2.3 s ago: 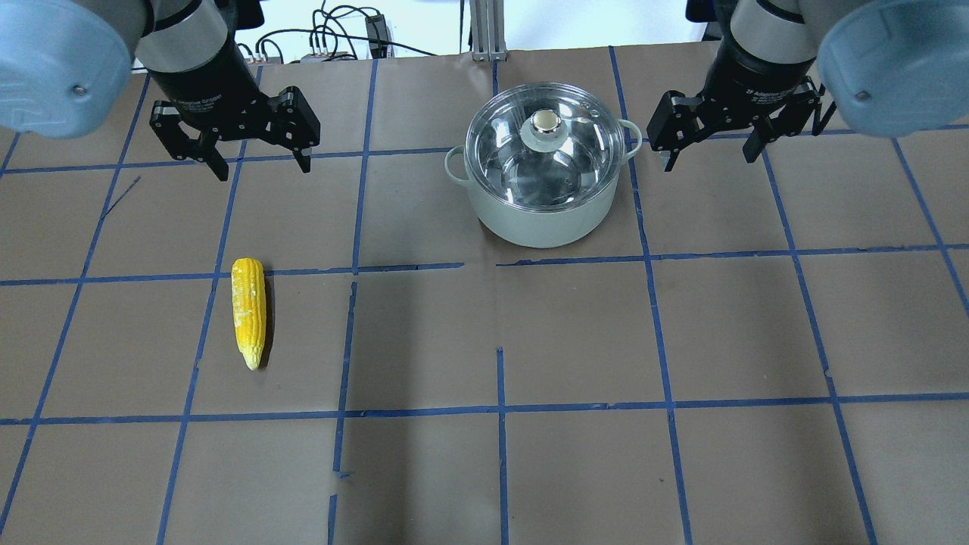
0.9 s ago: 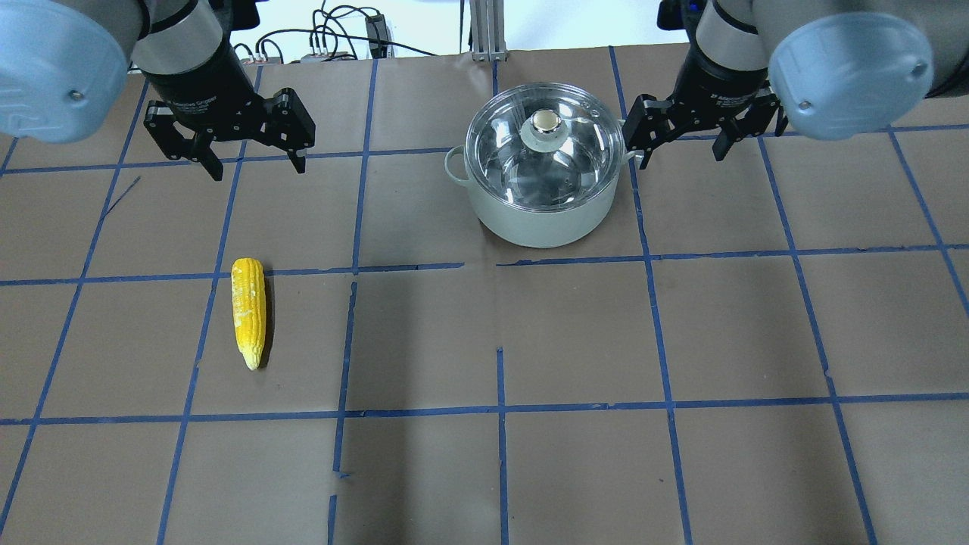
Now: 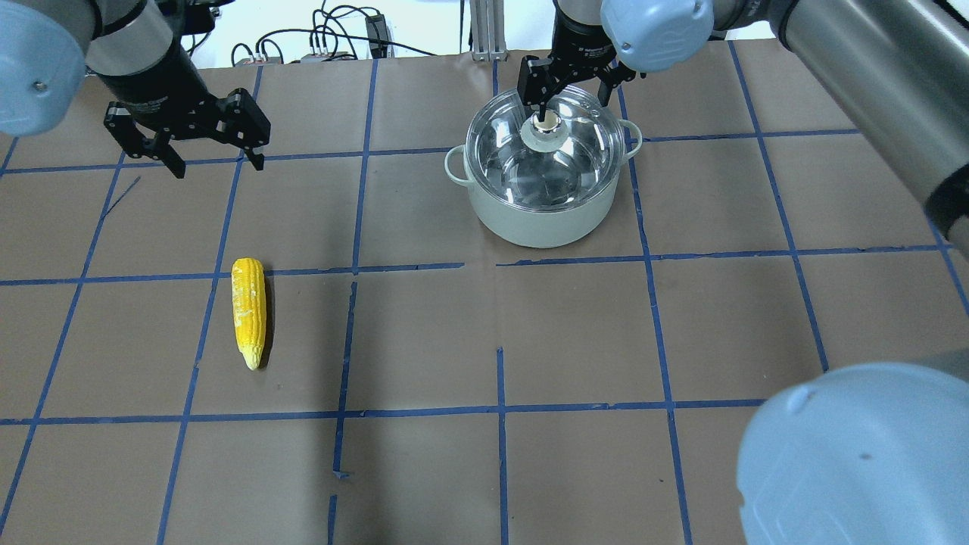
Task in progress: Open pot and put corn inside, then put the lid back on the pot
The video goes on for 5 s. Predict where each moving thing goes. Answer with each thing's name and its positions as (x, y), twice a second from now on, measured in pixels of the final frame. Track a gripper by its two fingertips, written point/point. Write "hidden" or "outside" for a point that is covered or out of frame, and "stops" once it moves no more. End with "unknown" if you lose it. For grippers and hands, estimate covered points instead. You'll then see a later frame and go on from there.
glass pot lid: (544, 147) (544, 147) (544, 147) (544, 147) (546, 147) (549, 141) (578, 101) (675, 57) (767, 50) (792, 53) (790, 54)
yellow corn cob: (248, 312) (248, 312) (248, 312) (248, 312) (248, 312) (248, 312) (248, 312) (247, 311) (246, 304) (241, 277) (286, 247)
robot's left gripper: (185, 173)/(257, 166) (126, 205)/(193, 195) (149, 230)/(210, 213) (177, 252)/(234, 233) (200, 272)/(257, 255) (215, 290)/(270, 276) (210, 291)/(264, 279) (218, 283)/(257, 274) (229, 276)/(250, 270) (220, 246)/(234, 242) (266, 212)/(279, 208)
robot's right gripper: (541, 120)/(598, 108) (526, 121)/(579, 109) (515, 132)/(565, 119) (519, 133)/(566, 120) (526, 135)/(563, 126) (533, 136)/(562, 128) (552, 88)/(584, 80) (662, 32)/(697, 22) (771, 21)/(808, 16) (777, 29)/(813, 25) (775, 30)/(812, 26)

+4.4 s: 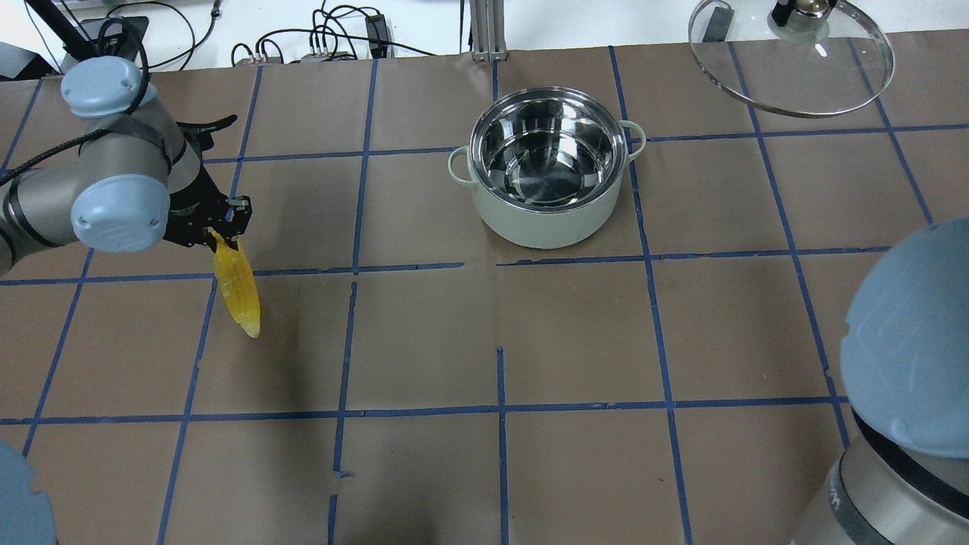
yellow corn cob: (235, 282) (280, 251) (370, 212) (466, 161) (505, 136) (513, 132) (520, 142) (540, 166) stops
robot's left gripper: (221, 252)/(235, 248) (256, 217)/(269, 213) (336, 174)/(350, 169) (435, 132)/(448, 125) (478, 105)/(490, 97) (484, 108)/(495, 101) (469, 113)/(502, 92) (438, 105)/(489, 75) (310, 84)/(369, 64) (165, 107)/(236, 92) (142, 143)/(217, 131)

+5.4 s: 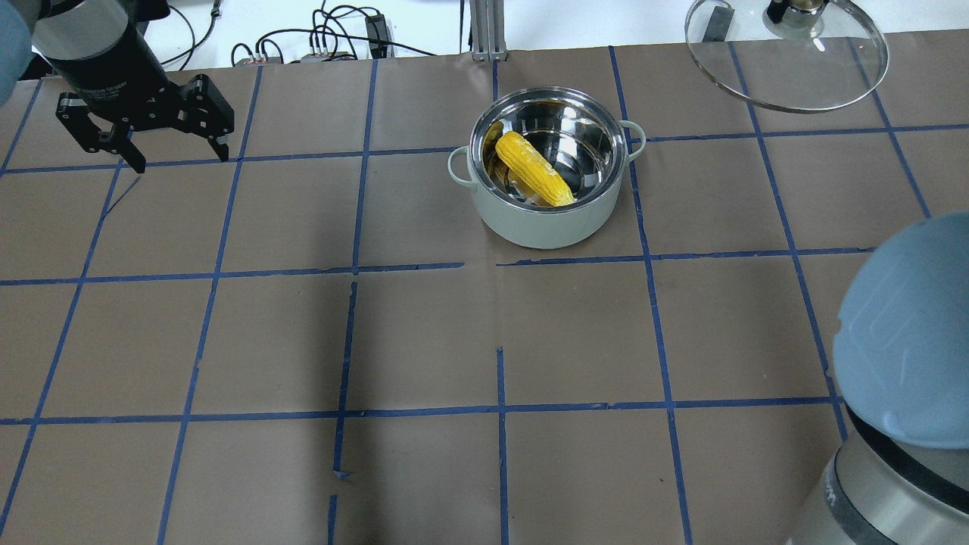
glass pot lid: (787, 48) (789, 42) (787, 42) (786, 44) (786, 44) (786, 44) (674, 58) (585, 91) (553, 120) (546, 132) (539, 137)
robot's left gripper: (147, 167)/(223, 156) (136, 167)/(215, 158) (161, 162)/(238, 154) (182, 163)/(258, 153) (208, 164)/(282, 152) (210, 164)/(283, 152) (208, 160)/(282, 148) (207, 159)/(281, 147) (204, 159)/(278, 148) (205, 166)/(278, 155) (198, 166)/(272, 157)
robot's right gripper: (772, 25)/(808, 20) (775, 18)/(810, 12) (774, 21)/(809, 14) (771, 21)/(807, 15) (771, 21)/(807, 15) (771, 22)/(806, 15) (665, 33)/(699, 27) (549, 81)/(581, 75) (535, 109)/(566, 103) (525, 119)/(557, 113) (520, 122)/(550, 119)

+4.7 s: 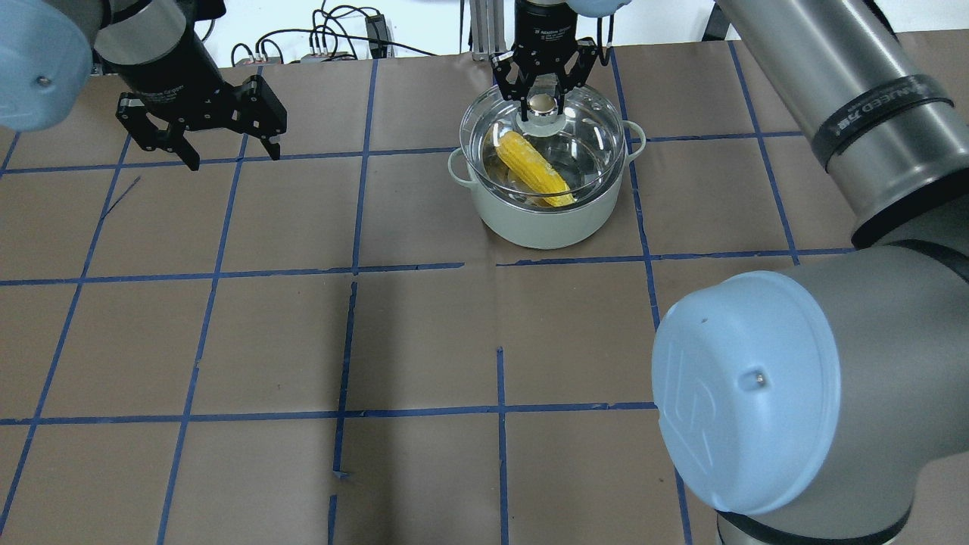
robot's right gripper: (524, 121)/(555, 116) (518, 123)/(548, 120) (523, 121)/(554, 118) (528, 123)/(559, 120) (531, 129)/(561, 125) (532, 130)/(562, 127) (531, 130)/(563, 126) (525, 116)/(580, 111) (558, 82)/(614, 77) (600, 112)/(663, 106) (646, 167)/(717, 158)

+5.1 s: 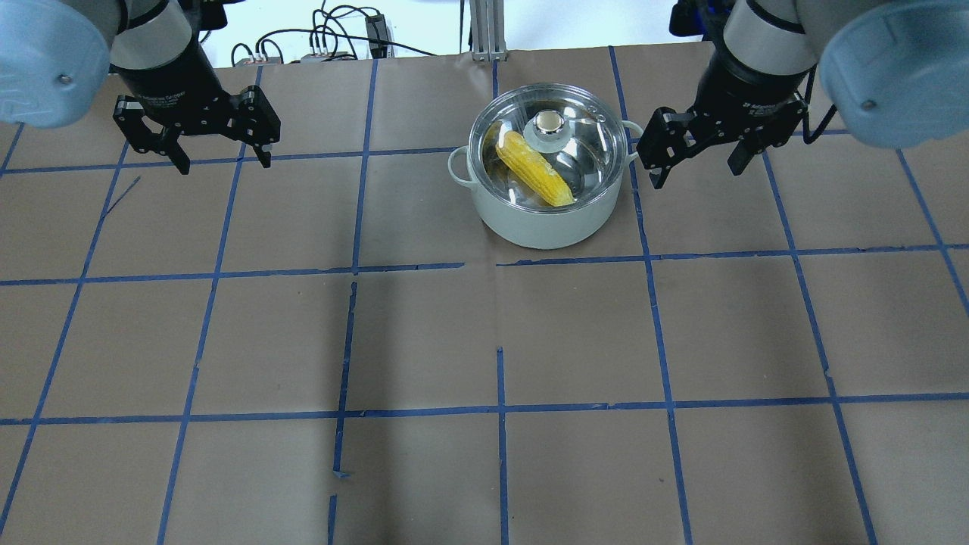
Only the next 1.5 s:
robot's right gripper: (656, 186)/(727, 175) (677, 203)/(751, 189) stops

